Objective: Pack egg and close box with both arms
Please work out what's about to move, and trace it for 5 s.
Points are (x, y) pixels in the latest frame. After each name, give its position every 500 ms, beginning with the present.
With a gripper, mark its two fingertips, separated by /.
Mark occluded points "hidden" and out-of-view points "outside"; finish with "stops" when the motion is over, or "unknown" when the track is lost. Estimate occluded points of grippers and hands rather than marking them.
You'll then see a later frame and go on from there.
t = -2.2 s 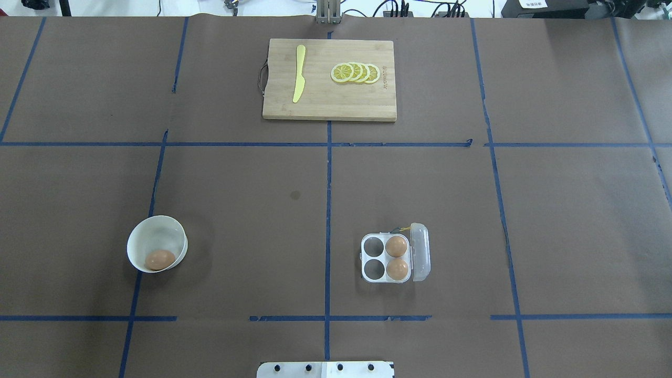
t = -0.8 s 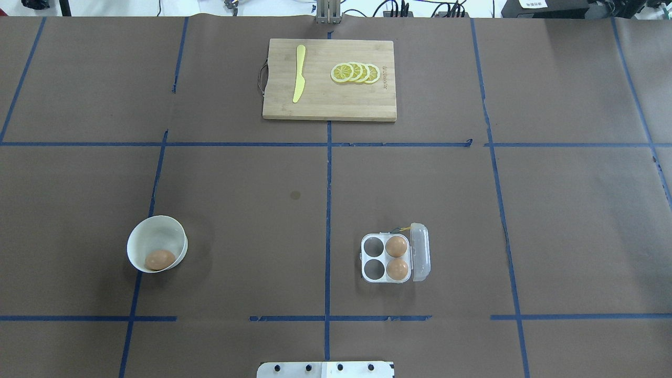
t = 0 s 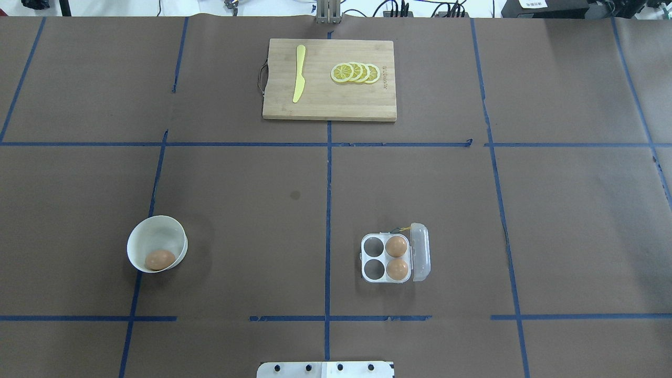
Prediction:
brown egg: (160, 259) (160, 259) (160, 259) (160, 259) (160, 259) (160, 259) (159, 258) (157, 255) (154, 251) (152, 247) (153, 242)
robot's left gripper: outside (18, 123)/(32, 159) (86, 172)/(97, 204) (129, 210)/(139, 237) (144, 229)/(153, 253) (151, 237)/(158, 260) (156, 236)/(163, 259) (155, 235)/(163, 258) (154, 235)/(162, 258) (153, 237)/(161, 258) (155, 235)/(161, 252)

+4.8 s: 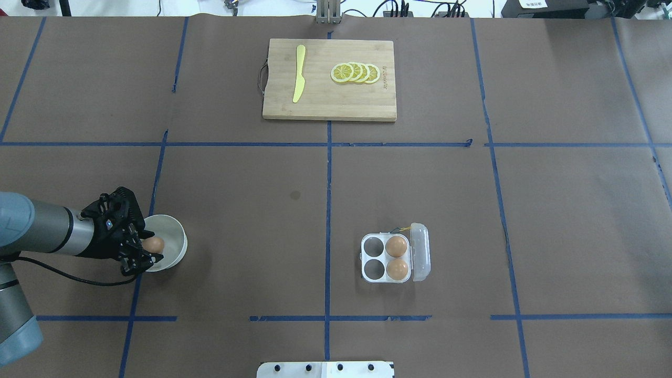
brown egg: (151, 245) (155, 239) (187, 202) (242, 179) (295, 193) (336, 217) (378, 242) (376, 267) stops
robot's left gripper: (154, 236)/(162, 256) (159, 230)/(166, 248) (196, 184)/(201, 205) (245, 150)/(249, 173) (315, 200)/(320, 222) (379, 235)/(385, 257) (393, 238)/(399, 259) (386, 230)/(397, 263) (383, 216)/(394, 251) (337, 160)/(349, 197) (206, 81)/(229, 118)

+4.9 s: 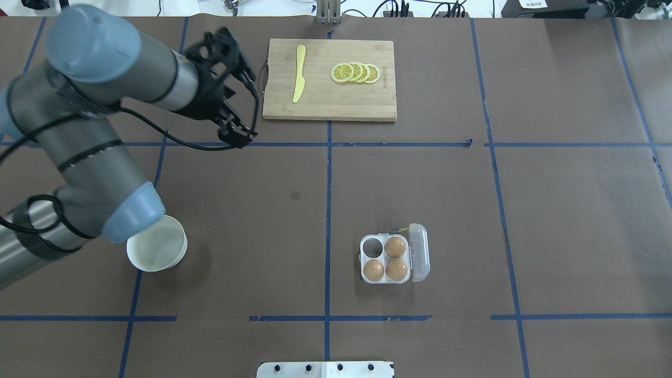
robot's left gripper: (231, 96)/(252, 134) (57, 32)/(92, 69) outside outside outside outside outside outside stops
robot's right gripper: outside outside outside outside outside (669, 171)/outside (604, 190)/(611, 191) (540, 212)/(542, 213) (463, 224)/(463, 224) (414, 237)/(414, 237) (405, 240)/(405, 240)

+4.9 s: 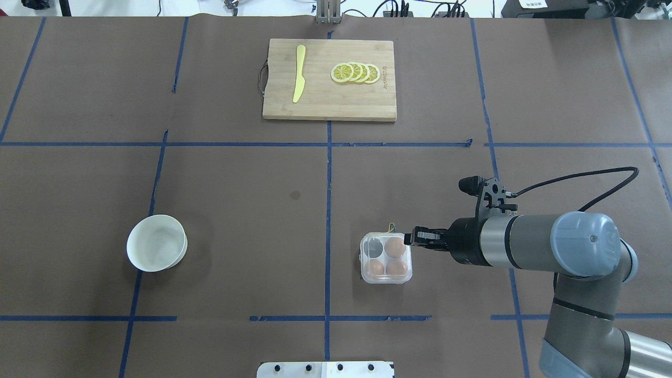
robot's right gripper: (405, 240)/(405, 240) (435, 225)/(435, 225) (512, 199)/(542, 200) (647, 181)/outside outside outside stops

